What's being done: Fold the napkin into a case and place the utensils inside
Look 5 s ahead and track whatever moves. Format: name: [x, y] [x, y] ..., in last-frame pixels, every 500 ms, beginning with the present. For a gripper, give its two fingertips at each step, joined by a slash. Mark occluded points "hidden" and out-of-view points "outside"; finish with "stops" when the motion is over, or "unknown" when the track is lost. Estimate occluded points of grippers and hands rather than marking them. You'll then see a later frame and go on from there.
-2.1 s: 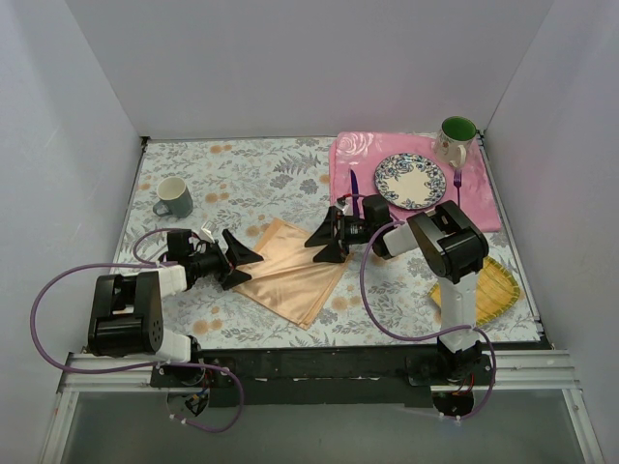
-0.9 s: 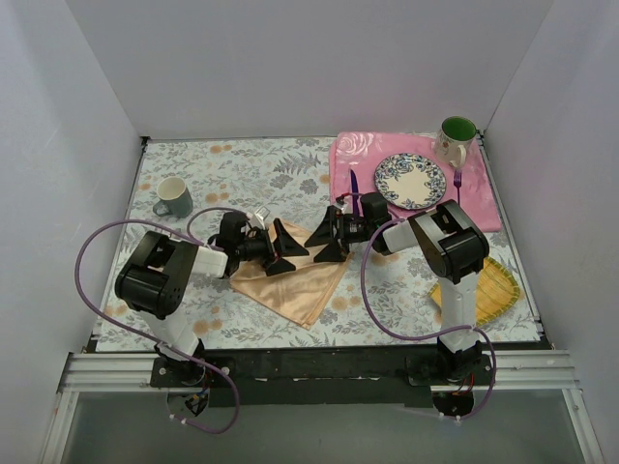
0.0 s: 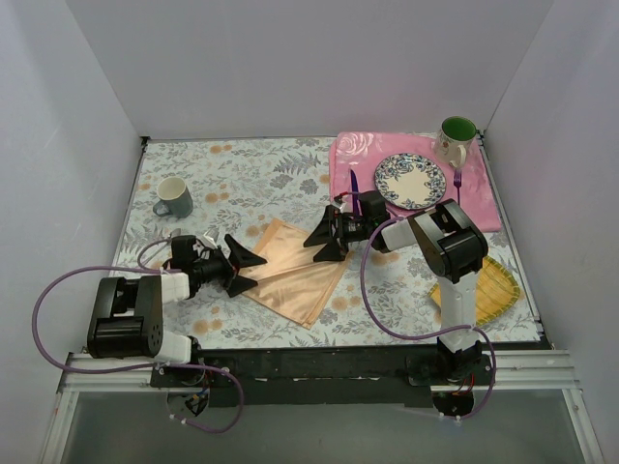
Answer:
orange cloth napkin: [293, 273] [293, 273] [293, 273] [297, 274] [297, 275] [297, 275] [297, 275] [297, 275] [297, 275] [302, 285] [303, 290]
robot's left gripper: [256, 283]/[266, 261] [256, 250]/[265, 239] [249, 244]/[257, 250] [247, 288]/[250, 295] [264, 299]/[268, 313] [250, 227]/[265, 240] [252, 225]/[266, 233] [255, 224]/[267, 232] [264, 232]/[271, 239] [259, 252]/[261, 257] [253, 253]/[257, 258]
robot's right gripper: [305, 245]/[314, 258] [296, 247]/[303, 257] [310, 243]/[310, 243] [322, 256]/[322, 256] [314, 252]/[316, 250] [314, 232]/[322, 221] [327, 231]/[336, 220] [328, 234]/[333, 226] [324, 230]/[330, 221] [319, 230]/[324, 223] [319, 248]/[322, 240]

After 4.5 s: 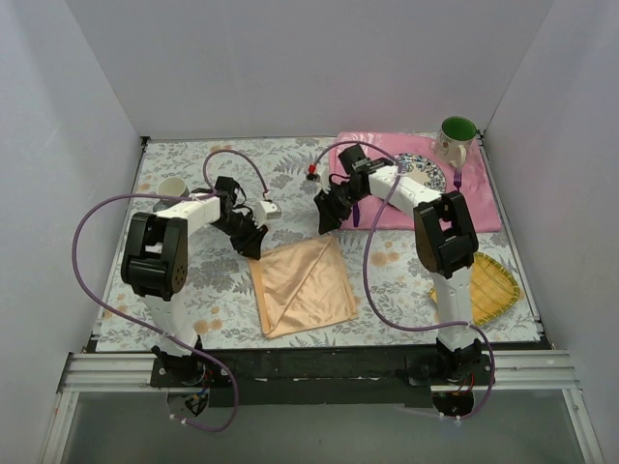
orange cloth napkin: [303, 286] [303, 290] [302, 294] [300, 297] [299, 298] [299, 298] [299, 298] [299, 298] [294, 290] [290, 285] [288, 282]
robot's left gripper: [258, 254]/[260, 258] [253, 252]/[257, 258] [259, 255]/[264, 260] [261, 260]/[262, 261] [261, 257]/[264, 261] [261, 256]/[265, 261] [258, 254]/[263, 262] [265, 259]/[266, 262] [264, 253]/[265, 255] [268, 247]/[268, 249] [269, 242]/[270, 244]
robot's right gripper: [319, 233]/[323, 226] [319, 249]/[322, 241] [321, 255]/[325, 247] [318, 259]/[322, 249] [320, 243]/[324, 229] [325, 249]/[329, 234] [326, 256]/[328, 242] [325, 254]/[326, 243] [323, 260]/[327, 241] [316, 246]/[318, 224] [315, 249]/[314, 235]

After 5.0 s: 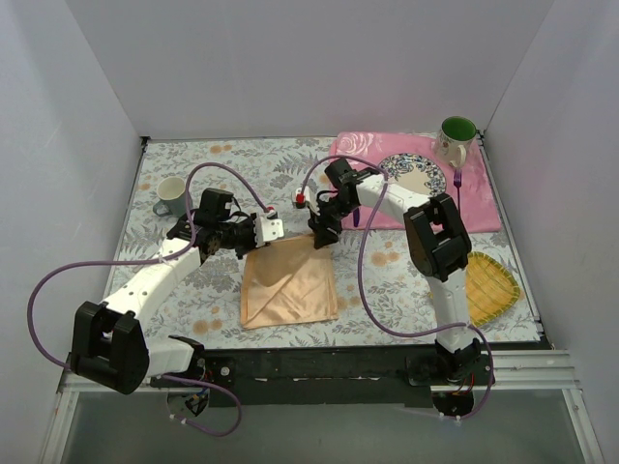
orange cloth napkin: [288, 282] [280, 257] [273, 232] [268, 229] [277, 250] [292, 275] [292, 276] [292, 274] [288, 265] stops
robot's left gripper: [269, 242]/[270, 244] [256, 221]/[257, 224] [241, 177]/[242, 180] [247, 253]/[248, 256] [244, 265]/[246, 285] [240, 259]/[248, 274] [240, 268]/[247, 281] [248, 274]/[251, 283] [242, 249]/[246, 261] [250, 288]/[251, 303] [251, 287]/[252, 301]
robot's right gripper: [315, 248]/[314, 237] [311, 225]/[311, 225] [301, 165]/[301, 165] [304, 229]/[304, 229] [313, 250]/[313, 250] [331, 303]/[323, 277] [319, 302]/[314, 273] [323, 302]/[321, 291] [312, 278]/[312, 268] [298, 307]/[298, 307] [288, 307]/[288, 307]

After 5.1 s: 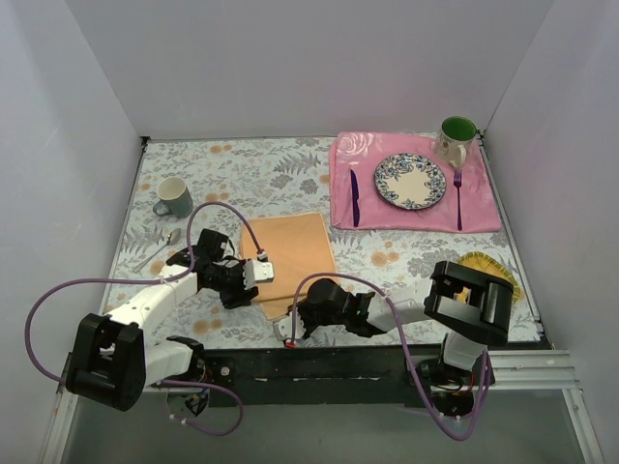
orange cloth napkin: [289, 263] [289, 263] [291, 262] [293, 260] [298, 250] [301, 244] [303, 244] [303, 249] stops
robot's left gripper: [250, 290]/[251, 303] [251, 297]/[251, 302] [254, 298]/[254, 300] [257, 298]/[258, 299] [267, 284]/[268, 286] [273, 280]/[275, 281] [280, 276]/[281, 277] [290, 285]/[291, 286] [290, 284]/[293, 285] [246, 248]/[252, 239] [240, 254]/[243, 251]
robot's right gripper: [289, 308]/[289, 308] [289, 306]/[288, 303] [269, 301]/[269, 301] [297, 279]/[297, 279] [309, 263]/[309, 263] [303, 293]/[303, 293] [297, 292]/[297, 292] [299, 290]/[299, 290] [303, 277]/[307, 275] [302, 289]/[305, 266] [293, 299]/[288, 286]

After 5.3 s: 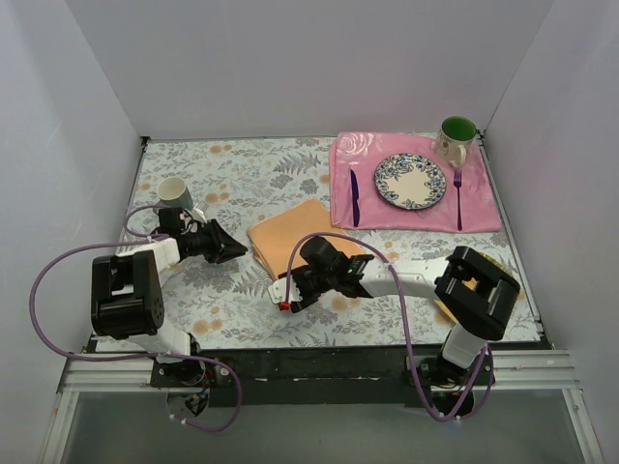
orange cloth napkin: [305, 249] [305, 249] [305, 249] [303, 244] [302, 239] stops
robot's left gripper: [245, 252]/[248, 248] [247, 260]/[252, 245] [240, 238]/[243, 234] [239, 247]/[244, 244] [236, 253]/[241, 263] [245, 299]/[246, 313] [271, 308]/[271, 311] [281, 286]/[281, 288] [284, 285]/[285, 287] [290, 276]/[291, 279] [289, 279]/[289, 281]
robot's right gripper: [289, 300]/[283, 286] [288, 301]/[282, 290] [287, 300]/[283, 294] [290, 303]/[285, 294] [285, 293]/[285, 293] [269, 261]/[269, 261] [271, 255]/[271, 255] [272, 255]/[272, 255] [272, 253]/[272, 253] [272, 251]/[272, 251] [271, 248]/[271, 248]

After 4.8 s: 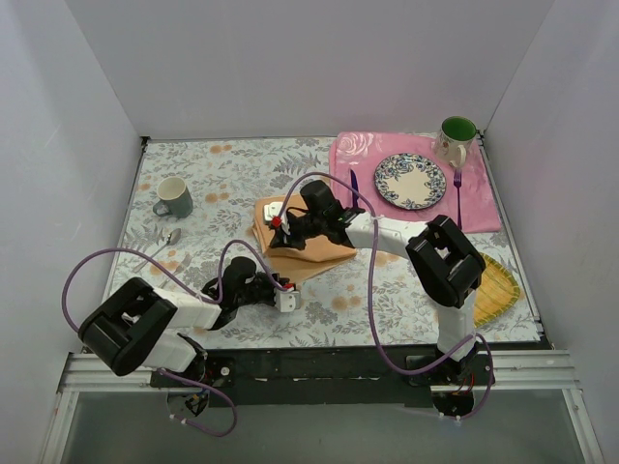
robot's left gripper: [289, 279]/[289, 282] [289, 279]/[289, 281] [288, 280]/[288, 282] [286, 279]/[286, 284] [227, 216]/[243, 222] [236, 230]/[251, 209] [250, 249]/[262, 223] [254, 237]/[262, 211] [248, 221]/[259, 200] [244, 227]/[255, 205] [249, 233]/[261, 210]
robot's right gripper: [270, 246]/[270, 246] [274, 245]/[274, 245] [282, 250]/[282, 250] [291, 258]/[291, 258] [294, 263]/[294, 263] [294, 263]/[294, 263] [295, 261]/[295, 261] [296, 265]/[296, 265] stops

